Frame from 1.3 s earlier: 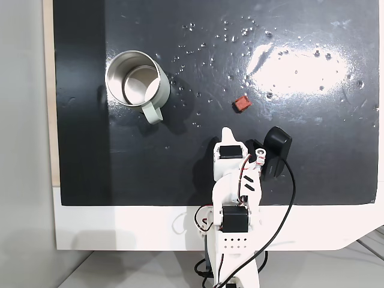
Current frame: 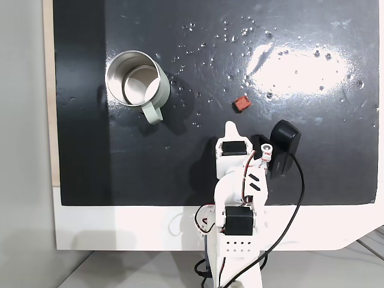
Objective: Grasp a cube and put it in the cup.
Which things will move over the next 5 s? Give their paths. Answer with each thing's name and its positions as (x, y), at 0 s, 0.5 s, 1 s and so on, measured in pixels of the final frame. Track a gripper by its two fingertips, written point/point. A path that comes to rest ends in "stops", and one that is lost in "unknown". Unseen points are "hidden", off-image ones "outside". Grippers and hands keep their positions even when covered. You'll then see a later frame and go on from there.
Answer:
gripper: (233, 125)/(233, 125) (254, 90)/(254, 90) (257, 99)/(257, 99) (252, 98)/(252, 98) (247, 106)/(240, 90) (247, 109)/(240, 90) (246, 113)/(240, 97) (246, 114)/(244, 109) (248, 111)/(246, 107) (245, 107)/(243, 102) (248, 101)/(246, 96)

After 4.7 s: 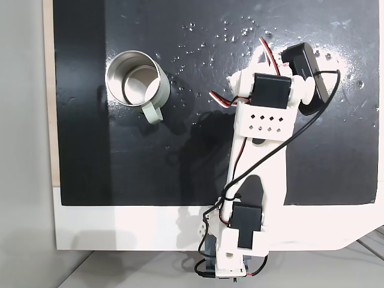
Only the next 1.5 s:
gripper: (247, 104)/(246, 99) (234, 92)/(232, 87) (169, 75)/(166, 70) (130, 93)/(127, 89)

